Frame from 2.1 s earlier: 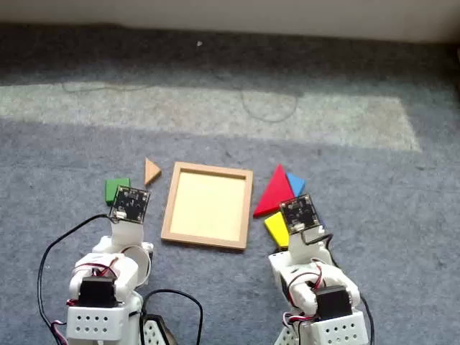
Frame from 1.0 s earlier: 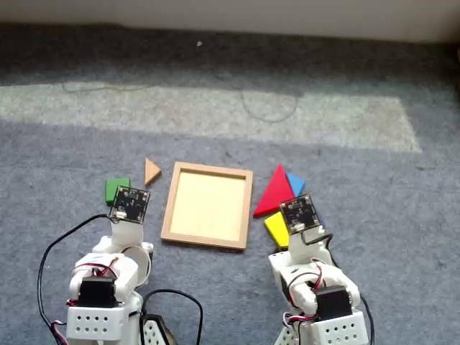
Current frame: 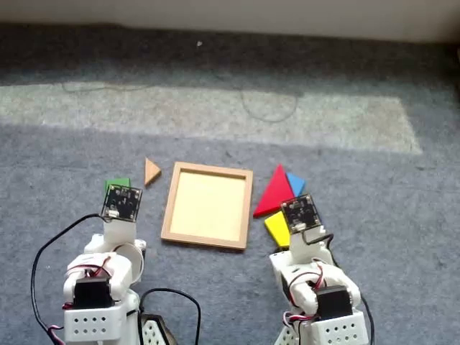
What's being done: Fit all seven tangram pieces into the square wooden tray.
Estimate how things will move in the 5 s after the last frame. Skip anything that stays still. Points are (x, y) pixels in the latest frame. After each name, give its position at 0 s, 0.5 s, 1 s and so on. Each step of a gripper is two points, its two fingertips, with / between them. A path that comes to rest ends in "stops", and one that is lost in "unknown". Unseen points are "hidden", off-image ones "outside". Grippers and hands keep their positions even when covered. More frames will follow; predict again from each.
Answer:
left gripper: (118, 246)/(142, 251) (117, 243)/(147, 249) (118, 243)/(157, 247) stops
right gripper: (295, 253)/(309, 249) (311, 237)/(330, 241) (293, 221)/(319, 227) (280, 224)/(307, 222) (272, 223)/(300, 223) (271, 221)/(301, 223) (272, 219)/(302, 225) (277, 224)/(306, 223) (282, 227)/(310, 220) (287, 226)/(313, 216) (284, 214)/(314, 217)

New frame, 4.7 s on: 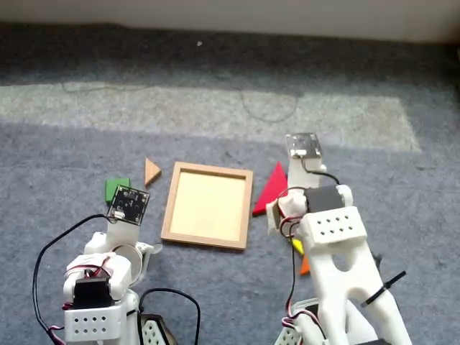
large yellow triangle: (294, 224) (294, 224) (293, 224) (294, 223) (295, 223) hidden hidden hidden hidden (211, 180) (211, 178)
right gripper: (287, 218)/(316, 215) (281, 211)/(313, 219) (280, 213)/(312, 222) (281, 215)/(308, 221) (282, 216)/(304, 219) (270, 201)/(292, 201) (230, 198)/(246, 185) (218, 196)/(229, 180) (208, 194)/(216, 175) (209, 188)/(222, 167) (228, 180)/(249, 170)

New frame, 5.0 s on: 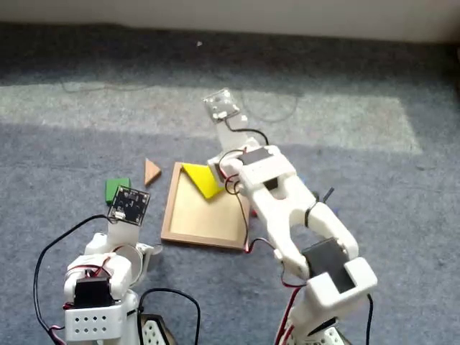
large red triangle: (275, 192) (275, 192) (275, 192) (275, 192) (275, 192) (275, 192) (272, 193) (270, 188) (246, 198) (203, 203) (190, 208)
left gripper: (118, 244)/(159, 249) (118, 244)/(159, 249) (118, 244)/(159, 249) (118, 244)/(159, 249) (118, 244)/(159, 249) (118, 244)/(159, 249) (118, 244)/(159, 249) (118, 244)/(159, 249) (118, 244)/(159, 249) (112, 244)/(150, 244) (111, 244)/(148, 242)
right gripper: (228, 180)/(249, 170) (226, 180)/(247, 170) (243, 182)/(265, 176) (259, 184)/(283, 181) (271, 186)/(297, 186) (263, 187)/(294, 189) (261, 188)/(288, 190) (261, 182)/(283, 183) (237, 195)/(258, 189) (195, 204)/(215, 195) (183, 207)/(203, 201)

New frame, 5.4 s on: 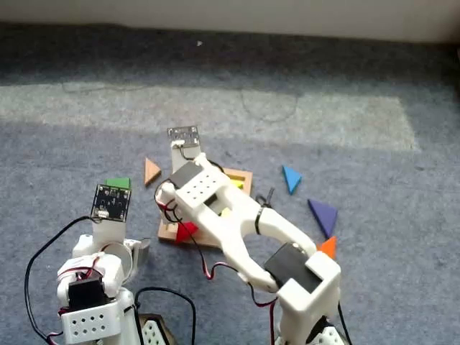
large red triangle: (186, 213) (187, 211) (191, 213) (195, 215) (195, 214) (191, 209) (187, 204) (184, 201) stops
left gripper: (111, 244)/(148, 242) (111, 244)/(148, 242) (111, 244)/(148, 242) (111, 244)/(148, 242) (111, 244)/(148, 242) (111, 244)/(148, 242) (111, 244)/(148, 242) (109, 238)/(147, 237) (106, 222)/(143, 223) (103, 206)/(139, 210) (101, 194)/(135, 198)
right gripper: (179, 209)/(200, 206) (179, 208)/(203, 204) (192, 215)/(213, 209) (205, 223)/(224, 215) (219, 224)/(237, 215) (236, 216)/(256, 209) (253, 208)/(274, 202) (271, 206)/(292, 203) (290, 213)/(311, 213) (310, 220)/(329, 224) (321, 224)/(341, 230)

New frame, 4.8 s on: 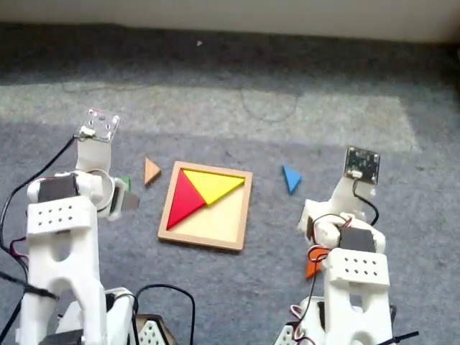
green square: (117, 190) (117, 190) (116, 191) (126, 195) (172, 197) hidden hidden hidden hidden (222, 215) (221, 211)
left gripper: (101, 197)/(137, 202) (101, 190)/(133, 193) (102, 188)/(131, 190) (114, 191)/(141, 196) (170, 196)/(194, 206) (208, 214)/(228, 227) (210, 212)/(231, 225) (212, 210)/(232, 224) (207, 209)/(228, 222) (203, 208)/(224, 220) (174, 194)/(198, 201)
right gripper: (321, 224)/(341, 230) (321, 224)/(341, 230) (321, 224)/(341, 230) (322, 224)/(342, 230) (328, 224)/(348, 231) (334, 222)/(352, 230) stops

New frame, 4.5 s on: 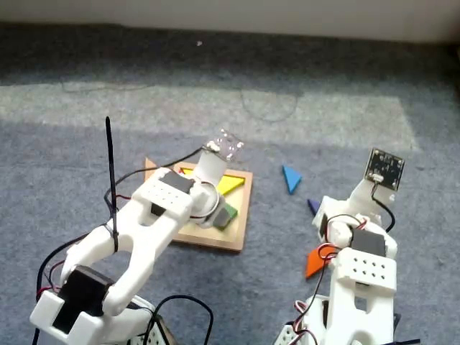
large yellow triangle: (211, 185) (211, 183) (211, 182) (211, 182) (211, 182) (211, 182) (211, 182) (211, 182) (207, 182) (199, 181) (192, 181)
large red triangle: (184, 201) (184, 201) (184, 201) (184, 201) (184, 201) (184, 201) (184, 201) (184, 201) (181, 202) (177, 204) (172, 207)
green square: (222, 215) (221, 211) (221, 208) (221, 208) (221, 208) (221, 208) (221, 208) (221, 208) (219, 207) (214, 205) (210, 203)
small tan triangle: (151, 171) hidden hidden hidden hidden hidden hidden hidden hidden hidden (136, 177)
square wooden tray: (206, 206) (206, 206) (206, 206) (206, 206) (206, 206) (206, 206) (206, 205) (206, 205) (203, 205) (199, 205) (194, 205)
left gripper: (203, 208)/(224, 220) (174, 194)/(198, 201) (146, 180)/(171, 183) (142, 175)/(171, 177) (144, 176)/(169, 180) (141, 175)/(164, 177) (147, 174)/(175, 178) (152, 172)/(177, 175) (148, 171)/(172, 174) (139, 172)/(163, 174) (130, 172)/(153, 174)

